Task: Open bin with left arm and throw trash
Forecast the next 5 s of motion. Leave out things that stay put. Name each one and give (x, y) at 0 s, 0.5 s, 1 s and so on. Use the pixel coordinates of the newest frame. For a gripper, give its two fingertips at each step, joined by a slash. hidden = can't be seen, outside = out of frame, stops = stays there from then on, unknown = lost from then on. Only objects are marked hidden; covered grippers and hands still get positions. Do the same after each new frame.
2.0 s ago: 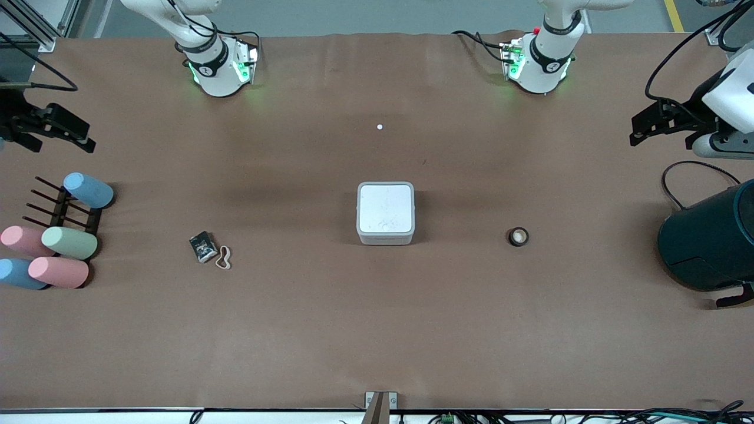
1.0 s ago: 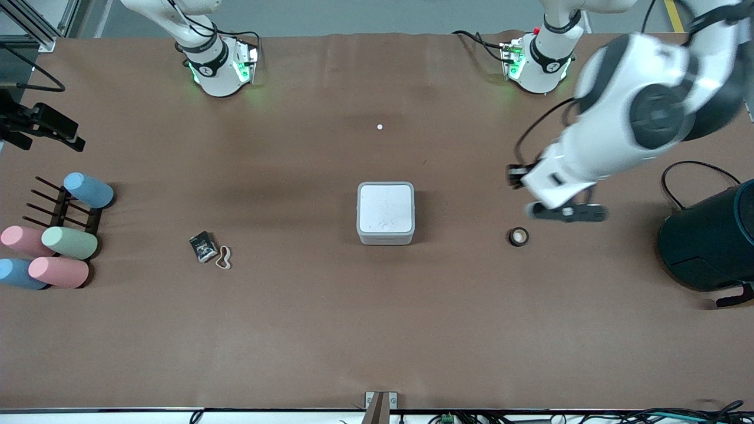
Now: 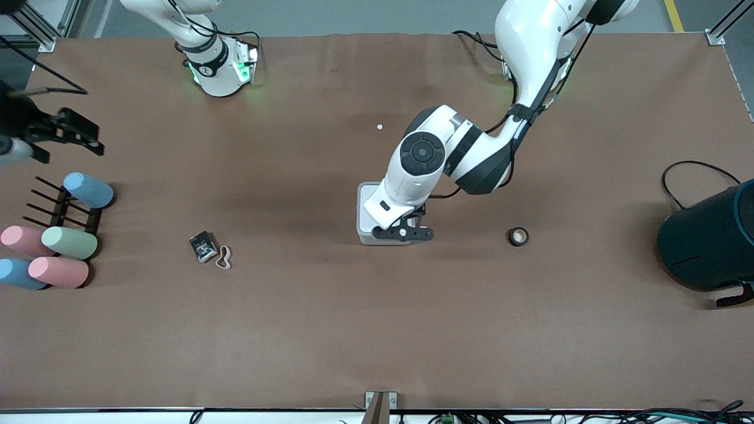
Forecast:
white looped band: (223, 257) (223, 257) (223, 257) (223, 257) (223, 257) (223, 257) (223, 257) (224, 257) (227, 256) (239, 256) (261, 256)
robot's left gripper: (390, 220)/(391, 220) (382, 225)/(382, 225) (381, 223)/(381, 223) (399, 214)/(401, 214) (467, 231)/(483, 232) (502, 238)/(535, 240) (513, 235)/(544, 239) (506, 236)/(535, 241) (507, 237)/(528, 241) (505, 236)/(523, 239) (491, 227)/(512, 230)
robot's right gripper: (54, 160)/(103, 153) (116, 206)/(159, 192) (179, 260)/(213, 240) (192, 268)/(219, 252) (205, 269)/(230, 255) (209, 273)/(232, 260) (215, 272)/(232, 262) (221, 269)/(228, 265) (222, 268)/(224, 267) (230, 272)/(233, 271) (255, 268)/(257, 268)

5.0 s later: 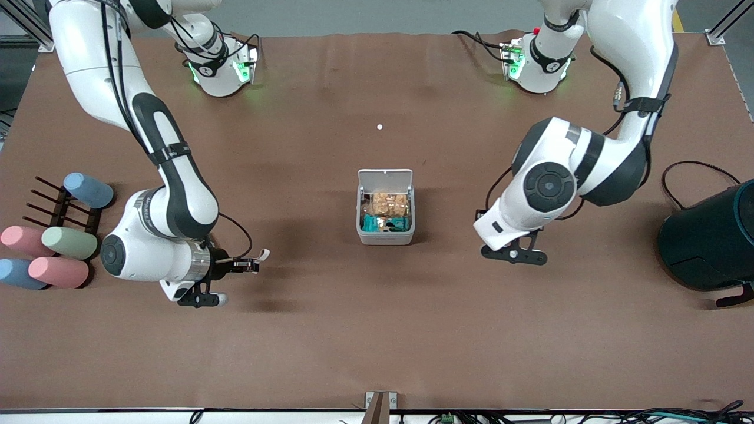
white looped band: (262, 256) (303, 246) (362, 229) (392, 220) (396, 220) (399, 221) hidden hidden hidden hidden hidden
robot's left gripper: (490, 227)/(511, 230) (487, 230)/(508, 232) (490, 229)/(511, 231) (489, 228)/(510, 230) (485, 227)/(506, 228) (447, 214)/(468, 213) (397, 217)/(417, 214) (381, 222)/(400, 218) (370, 221)/(397, 216) (375, 224)/(409, 218) (462, 226)/(502, 225)
robot's right gripper: (255, 268)/(257, 268) (296, 256)/(299, 256) (354, 236)/(357, 237) (382, 217)/(390, 219) (361, 220)/(389, 228) (303, 243)/(336, 241) (245, 261)/(276, 248) (206, 271)/(233, 252) (193, 261)/(219, 241) stops

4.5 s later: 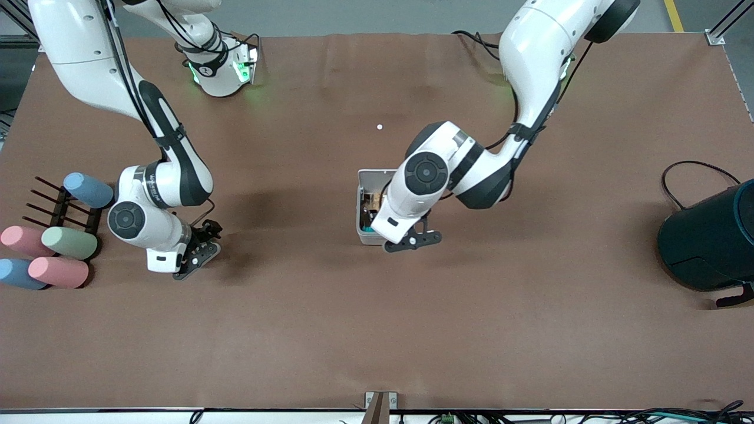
small black packet: (204, 246) (204, 246) (204, 246) (207, 245) (227, 243) (278, 239) (337, 219) (371, 204) (375, 206) (371, 209) (369, 211)
robot's left gripper: (375, 224)/(409, 218) (462, 226)/(502, 225) (525, 206)/(569, 205) (584, 171)/(630, 169) (601, 166)/(648, 165) (615, 166)/(661, 166) (622, 167)/(669, 166) (640, 165)/(689, 163) (643, 140)/(693, 138) (644, 140)/(694, 137) (650, 142)/(700, 139)
robot's right gripper: (191, 257)/(216, 237) (194, 257)/(215, 240) (198, 256)/(216, 242) (202, 254)/(215, 244) (218, 260)/(230, 252) (277, 252)/(291, 247) (339, 230)/(353, 229) (363, 213)/(378, 212) (357, 212)/(384, 212) (341, 224)/(370, 222) (264, 232)/(293, 226)

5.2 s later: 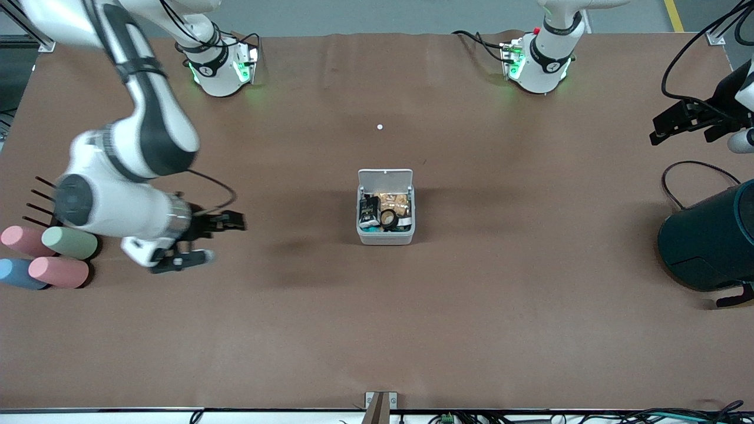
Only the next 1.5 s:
robot's right gripper: (214, 234)/(245, 226) (108, 223)/(145, 218) (23, 194)/(74, 192) (9, 168)/(62, 168)

